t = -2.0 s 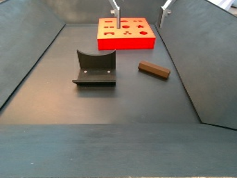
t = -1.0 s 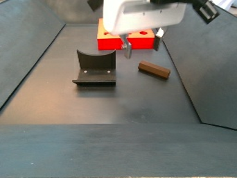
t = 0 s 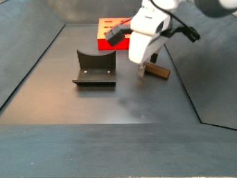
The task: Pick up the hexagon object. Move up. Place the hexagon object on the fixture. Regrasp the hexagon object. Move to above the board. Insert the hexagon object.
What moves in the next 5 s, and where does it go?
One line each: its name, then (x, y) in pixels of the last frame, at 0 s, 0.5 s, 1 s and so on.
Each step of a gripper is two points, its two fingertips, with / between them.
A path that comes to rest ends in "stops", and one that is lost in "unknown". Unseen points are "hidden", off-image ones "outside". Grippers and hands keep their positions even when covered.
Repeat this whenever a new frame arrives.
brown hexagonal peg: (154, 69) (154, 69) (155, 68) (155, 68) (157, 58) (159, 45) (163, 28) (155, 16) (144, 5) (131, 3) (117, 8)
gripper: (141, 75)/(152, 64) (144, 73)/(148, 67) (144, 71)/(149, 66) (144, 71)/(148, 66) (146, 62)/(150, 57) (147, 49)/(152, 44) (150, 31)/(155, 27) (148, 13)/(154, 11) (132, 4)/(143, 3) outside (109, 7)/(123, 9)

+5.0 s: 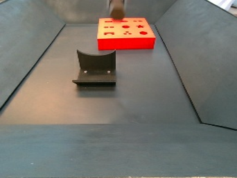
brown hexagonal peg: (117, 8) (109, 16) (102, 24) (96, 35) (96, 56) (96, 64) stops
gripper: (109, 7)/(123, 9) (97, 17)/(112, 17) (88, 16)/(103, 16) (89, 28)/(103, 28) (90, 51)/(102, 50) (89, 58)/(101, 58) (80, 52)/(107, 52) (76, 33)/(106, 33) (75, 10)/(106, 9) (77, 5)/(108, 3) (77, 8)/(108, 4)

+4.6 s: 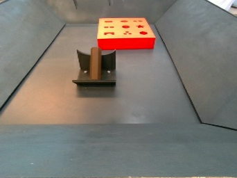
brown hexagonal peg: (96, 64) (96, 64) (96, 64) (96, 64) (96, 64) (96, 64) (96, 64) (96, 64) (96, 63) (91, 54) (79, 34)
gripper: (77, 6)/(108, 4) (77, 8)/(108, 5) (77, 8)/(109, 5) (78, 6)/(110, 4) (77, 5)/(111, 3) (80, 20)/(112, 17) (83, 43)/(112, 41) (85, 58)/(111, 56) (84, 60)/(110, 59) (85, 52)/(98, 51) (71, 25)/(84, 25)

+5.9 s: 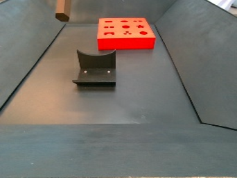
brown hexagonal peg: (64, 3) (64, 3) hidden hidden hidden hidden hidden (146, 11) (146, 20) (146, 22) (143, 24)
gripper: outside outside outside outside outside outside outside (144, 8)/(153, 8) (139, 16)/(149, 16) (142, 16)/(152, 16) (138, 16)/(147, 17)

